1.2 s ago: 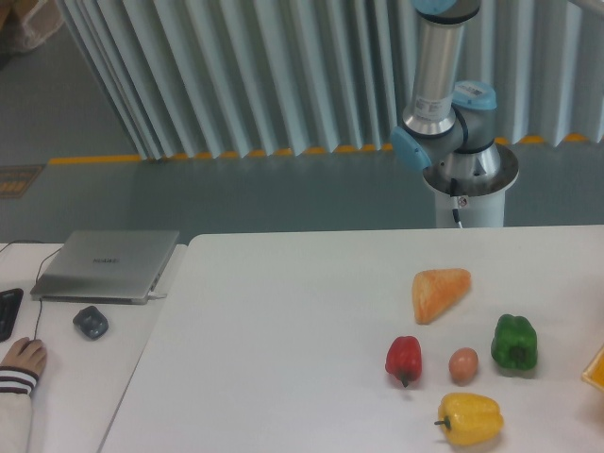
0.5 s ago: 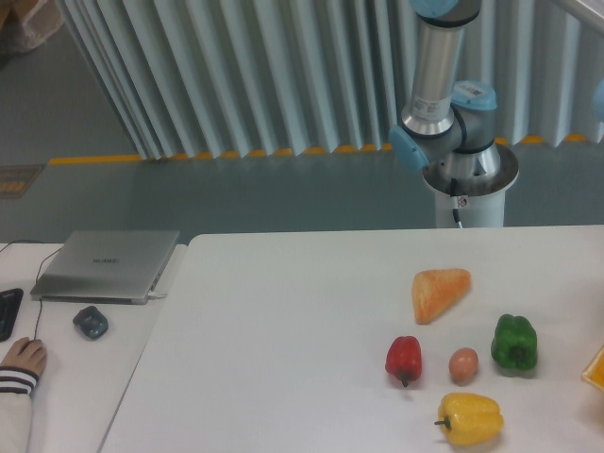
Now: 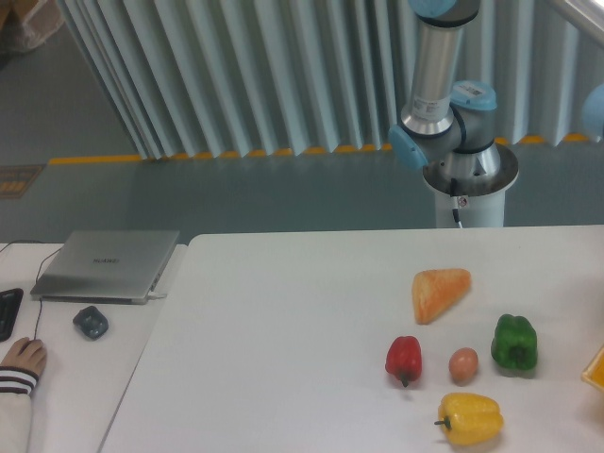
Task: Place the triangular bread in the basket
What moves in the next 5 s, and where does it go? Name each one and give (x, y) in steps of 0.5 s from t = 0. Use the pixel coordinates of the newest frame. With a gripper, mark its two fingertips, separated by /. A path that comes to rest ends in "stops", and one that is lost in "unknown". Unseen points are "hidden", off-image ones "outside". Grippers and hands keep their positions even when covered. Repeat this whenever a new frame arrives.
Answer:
triangular bread: (439, 293) (439, 293) (439, 293) (439, 293) (439, 293) (441, 292) (453, 278) (510, 274) hidden hidden hidden
gripper: outside outside/(582, 285) (524, 309)/(491, 275) (456, 311)/(436, 274) (442, 306)/(427, 268) (438, 302)/(433, 288) (453, 287)/(449, 278) (504, 271)/(498, 262) outside outside outside

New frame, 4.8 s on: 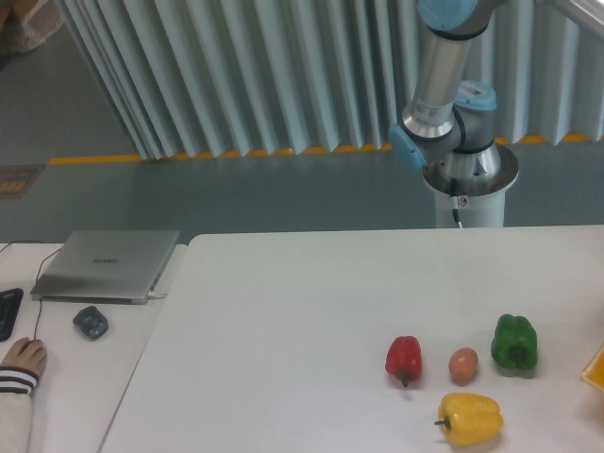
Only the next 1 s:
gripper: outside outside outside/(597, 277)

